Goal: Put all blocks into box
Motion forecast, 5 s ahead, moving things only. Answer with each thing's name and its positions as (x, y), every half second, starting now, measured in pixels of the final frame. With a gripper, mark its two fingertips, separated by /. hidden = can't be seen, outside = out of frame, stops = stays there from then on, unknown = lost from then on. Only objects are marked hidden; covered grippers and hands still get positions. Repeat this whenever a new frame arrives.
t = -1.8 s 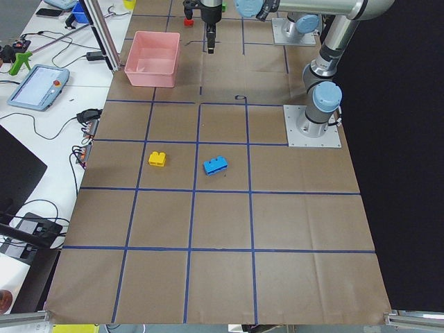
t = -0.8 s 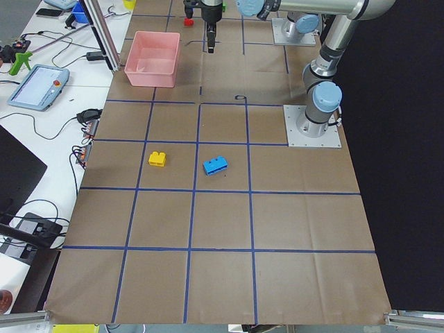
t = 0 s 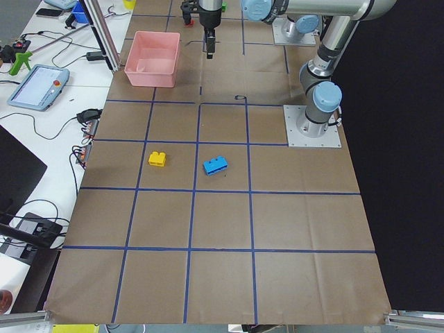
blue block: (215, 165) (215, 165) (215, 165) (215, 165) (215, 165) (215, 165) (215, 165) (215, 165) (215, 165) (213, 162) (201, 148)
robot's left gripper: (209, 65)/(205, 49) (215, 105)/(205, 88) (217, 135)/(205, 118) (214, 152)/(203, 136) (216, 163)/(205, 148) (213, 172)/(204, 156) (214, 173)/(205, 158) (215, 173)/(206, 158) (214, 171)/(208, 162) (213, 170)/(207, 160) (202, 158)/(196, 147)
robot's right gripper: outside outside outside outside outside outside outside (217, 3)/outside (220, 5)/outside (221, 8)/(223, 1) (222, 9)/(223, 2)

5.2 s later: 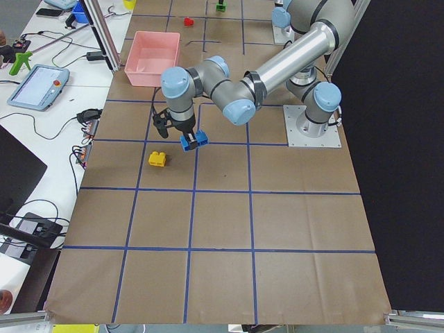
blue block: (194, 140) (174, 100) (159, 71) (158, 67) (157, 63) hidden hidden hidden hidden hidden hidden
green block: (221, 7) (221, 4) (221, 1) hidden hidden hidden hidden hidden (146, 29) hidden hidden
robot's left gripper: (193, 148)/(187, 137) (167, 108)/(165, 97) (153, 67)/(152, 57) (151, 57)/(152, 47) (152, 65)/(154, 56) (153, 64)/(155, 56) (151, 59)/(153, 47) (149, 48)/(151, 34) (155, 55)/(156, 40) (147, 97)/(147, 80) (141, 136)/(142, 119)
robot's right gripper: (222, 9)/(223, 2) (222, 9)/(223, 4) outside outside outside outside (160, 6)/(161, 2) (156, 14)/(159, 12) (148, 29)/(152, 27) (151, 35)/(156, 31) (156, 16)/(160, 9)

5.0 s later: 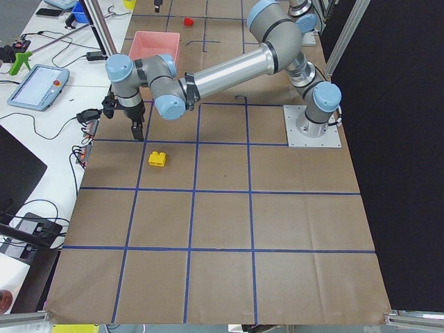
yellow block: (157, 159) (157, 159) (157, 159) (157, 159) (157, 158) (157, 157) (150, 126) (143, 94) (150, 69) (156, 55) (157, 66)
robot's left gripper: (142, 138)/(142, 121) (148, 159)/(151, 142) (152, 165)/(157, 148) (155, 166)/(160, 148) (157, 163)/(161, 151) (157, 163)/(160, 151) (147, 151)/(151, 140) (143, 102)/(144, 92) (154, 60)/(153, 51) (156, 58)/(155, 49) (152, 60)/(150, 46)
robot's right gripper: (157, 14)/(161, 7) (175, 6)/outside (180, 11)/(182, 2) (187, 21)/(190, 13) (189, 25)/(191, 17) (189, 26)/(191, 20) (189, 25)/(190, 21) (187, 20)/(188, 16) (183, 11)/(183, 8) (172, 1)/outside outside

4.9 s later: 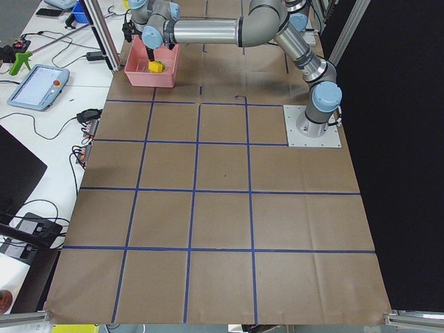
yellow block: (155, 67) (163, 66) (169, 65) stops
red block: hidden hidden hidden (154, 33) (155, 57) stops
robot's left gripper: (153, 60)/(151, 49) (151, 53)/(149, 39) (156, 62)/(155, 47) (181, 62)/(180, 48) (198, 51)/(196, 36) (202, 46)/(200, 32) (204, 49)/(203, 35) (205, 49)/(205, 35) stops
robot's right gripper: outside outside (155, 16)/(156, 14) (152, 31)/(154, 29) (162, 38)/(166, 33) (169, 29)/(173, 22) (182, 7)/outside outside outside outside outside

